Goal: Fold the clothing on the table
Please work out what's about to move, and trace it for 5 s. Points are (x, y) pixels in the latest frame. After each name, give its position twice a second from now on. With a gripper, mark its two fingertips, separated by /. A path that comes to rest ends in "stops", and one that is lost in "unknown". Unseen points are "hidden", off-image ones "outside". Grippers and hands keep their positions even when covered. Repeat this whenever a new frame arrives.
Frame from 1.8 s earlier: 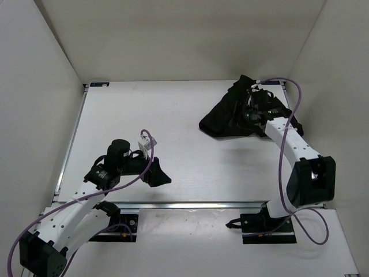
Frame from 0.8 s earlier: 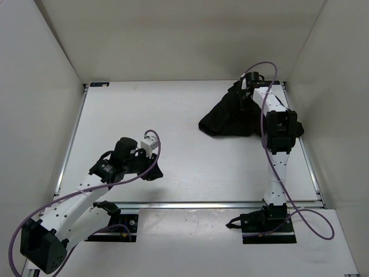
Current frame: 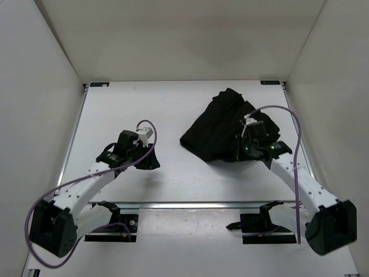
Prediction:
black pleated skirt: (228, 129) (229, 137) (232, 136) (218, 131) (198, 137) (184, 107) (186, 107) (191, 126) (191, 126) (191, 127) (189, 143)
robot's left gripper: (154, 164)/(160, 165) (174, 153)/(181, 152) (185, 147)/(187, 146) (172, 129)/(172, 129) (149, 91)/(149, 91) (147, 77)/(147, 77) (152, 111)/(155, 110) (140, 155)/(153, 153) (146, 153)/(157, 150) (155, 152)/(155, 152) (151, 151)/(151, 151)
robot's right gripper: (234, 155)/(234, 155) (240, 168)/(240, 168) (239, 167)/(239, 167) (244, 152)/(244, 152) (250, 112)/(250, 112) (216, 81)/(216, 81) (228, 108)/(229, 108) (227, 152)/(236, 156) (224, 159)/(229, 162) (223, 158)/(223, 158) (231, 158)/(231, 158)

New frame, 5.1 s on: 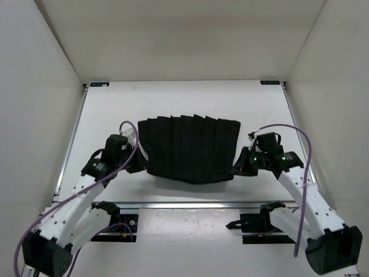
black pleated skirt: (189, 148) (190, 148) (190, 148) (190, 147) (191, 144) (191, 138) (182, 144) (182, 146) (181, 144) (179, 146) (178, 149)
robot's left gripper: (151, 165)/(151, 165) (147, 151)/(147, 151) (146, 132)/(151, 126) (152, 153)/(159, 149) (154, 160)/(160, 158) (171, 155)/(175, 154) (166, 158)/(170, 156) (165, 160)/(170, 157) (161, 151)/(165, 148) (149, 155)/(155, 151) (142, 155)/(149, 152)
robot's right gripper: (230, 173)/(230, 173) (232, 149)/(232, 149) (236, 133)/(242, 138) (231, 157)/(237, 163) (237, 144)/(237, 144) (197, 120)/(197, 120) (170, 150)/(170, 150) (165, 152)/(169, 152) (193, 148)/(196, 148) (181, 134)/(181, 134) (166, 158)/(166, 158)

